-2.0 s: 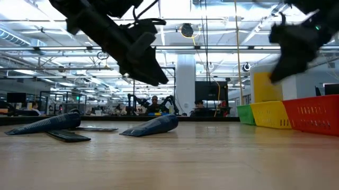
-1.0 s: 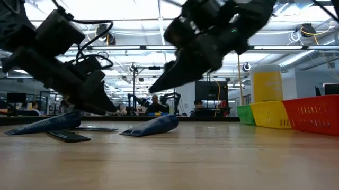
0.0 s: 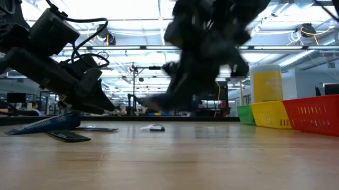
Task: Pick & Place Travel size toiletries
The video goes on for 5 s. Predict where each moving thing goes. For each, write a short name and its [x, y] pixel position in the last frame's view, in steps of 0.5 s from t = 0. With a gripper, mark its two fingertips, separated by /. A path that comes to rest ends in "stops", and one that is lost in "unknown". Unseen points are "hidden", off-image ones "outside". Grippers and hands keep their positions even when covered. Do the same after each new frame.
plastic-wrapped comb: [154, 128] [154, 128] [154, 128] [154, 128] [154, 128] [158, 129] [173, 131] [153, 133] [134, 135] [146, 133] [157, 131]
robot's left gripper: [106, 113]/[116, 108] [102, 109]/[111, 104] [102, 108]/[110, 103] [102, 108]/[110, 103] [103, 111]/[111, 105] [150, 84]/[152, 80] [172, 124]/[173, 124] [151, 138]/[151, 138] [148, 107]/[148, 107] [106, 126]/[106, 126] [187, 96]/[187, 95]
robot's right gripper: [163, 106]/[161, 105] outside outside [229, 11]/[225, 37] [158, 103]/[160, 107] [160, 137]/[160, 137] [176, 142]/[176, 142] [187, 135]/[187, 135] [164, 87]/[161, 89] [164, 108]/[161, 110] [199, 115]/[194, 116]

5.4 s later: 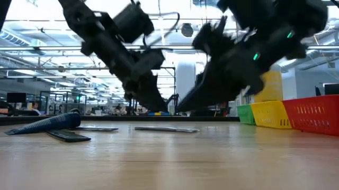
plastic-wrapped comb: [166, 129] [159, 130] [155, 130] [157, 129] [165, 124] [155, 125] [158, 119] [244, 89] hidden hidden hidden
robot's left gripper: [166, 110]/[166, 110] [160, 136]/[160, 136] [157, 141]/[157, 141] [157, 142]/[157, 141] [159, 140]/[159, 140] [173, 129]/[173, 129] [167, 128]/[167, 128] [145, 125]/[145, 125] [160, 114]/[161, 114] [160, 108]/[160, 108] [102, 72]/[102, 72]
robot's right gripper: [173, 115]/[173, 113] [177, 142]/[178, 134] [178, 138]/[177, 128] [175, 132]/[174, 121] [172, 129]/[171, 118] [171, 132]/[170, 123] [173, 135]/[173, 134] [251, 77]/[250, 77] outside outside [242, 6]/[233, 21]

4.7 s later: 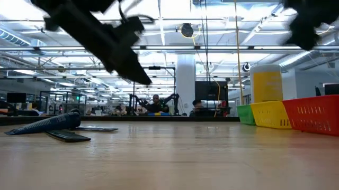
dark blue tube: [47, 124] [47, 124] [47, 124] [97, 87] [148, 49] [176, 43] [215, 50] [264, 59] [314, 69] hidden hidden
robot's left gripper: [151, 83]/[152, 83] [56, 85]/[56, 85] [49, 122]/[54, 112] [76, 126]/[79, 123] [155, 37]/[155, 28] [195, 32]/[197, 24] [181, 25]/[184, 13] [134, 78]/[141, 74] [126, 97]/[133, 95] [124, 113]/[131, 112] [126, 98]/[132, 96]
robot's right gripper: [286, 32]/[281, 49] [217, 38]/[213, 47] [206, 59]/[203, 64] [206, 58]/[203, 63] [191, 63]/[190, 74] [167, 45]/[173, 58] [185, 67]/[186, 68] [247, 79]/[248, 79] [296, 90]/[296, 91] outside outside

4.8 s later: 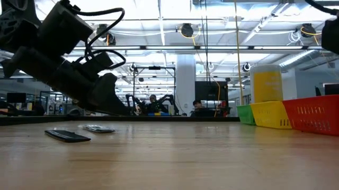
plastic-wrapped comb: [98, 129] [104, 129] [114, 129] [122, 128] [127, 128] [132, 128] [138, 129] [153, 125] [175, 122] [252, 92] hidden
robot's left gripper: [123, 113]/[130, 112] [112, 83]/[117, 82] [83, 117]/[82, 116] [159, 102]/[159, 102] [119, 128]/[119, 128] [106, 137]/[106, 137] [127, 126]/[127, 126] [146, 146]/[146, 146] [148, 146]/[148, 146] [148, 114]/[149, 114] [148, 110]/[148, 110]
robot's right gripper: outside [246, 2]/[237, 24] [151, 91]/[154, 98] [173, 111]/[174, 114] [134, 108]/[138, 110] [150, 130]/[154, 122] [153, 130]/[149, 118] [157, 132]/[153, 120] [166, 135]/[164, 131] [241, 98]/[240, 98] outside

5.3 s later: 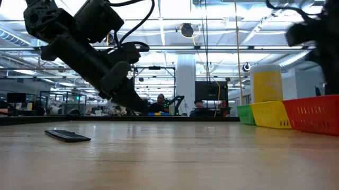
black comb: [68, 136] [68, 136] [68, 136] [94, 133] [113, 132] [115, 131] [115, 132] [118, 131] [121, 128] [123, 133] [123, 133]
robot's left gripper: [147, 109]/[148, 109] [94, 71]/[94, 70] outside [58, 137]/[57, 136] [159, 91]/[159, 89] [116, 127]/[116, 127] [119, 149]/[119, 149] [120, 151]/[120, 151] [124, 148]/[123, 148] [129, 136]/[129, 136] [108, 137]/[108, 137]
robot's right gripper: outside/[333, 94] [201, 30]/[199, 38] [143, 65]/[144, 71] [140, 96]/[141, 98] [170, 97]/[168, 98] [124, 125]/[130, 121] [131, 141]/[134, 129] [137, 132]/[139, 120] [137, 126]/[139, 115] [139, 134]/[139, 130] [146, 131]/[140, 129]

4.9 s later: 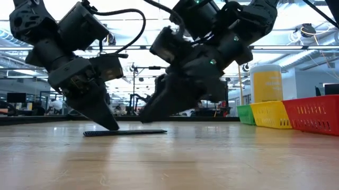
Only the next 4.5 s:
black comb: [124, 132] [122, 134] [128, 133] [123, 135] [118, 137] [126, 137] [136, 135] [137, 133] [138, 131] [138, 130]
robot's left gripper: [112, 133]/[112, 133] [99, 125]/[99, 124] [132, 108]/[132, 108] [118, 135]/[118, 135] [105, 130]/[105, 129] [120, 145]/[120, 145] [127, 153]/[127, 153] [128, 152]/[128, 152] stops
robot's right gripper: [137, 124]/[135, 121] [142, 125]/[144, 121] [140, 107]/[137, 111] [140, 136]/[141, 133] [139, 121]/[134, 115] [138, 142]/[129, 123] [139, 139]/[132, 120] [139, 132]/[133, 114] [138, 129]/[132, 111] [138, 125]/[132, 108]

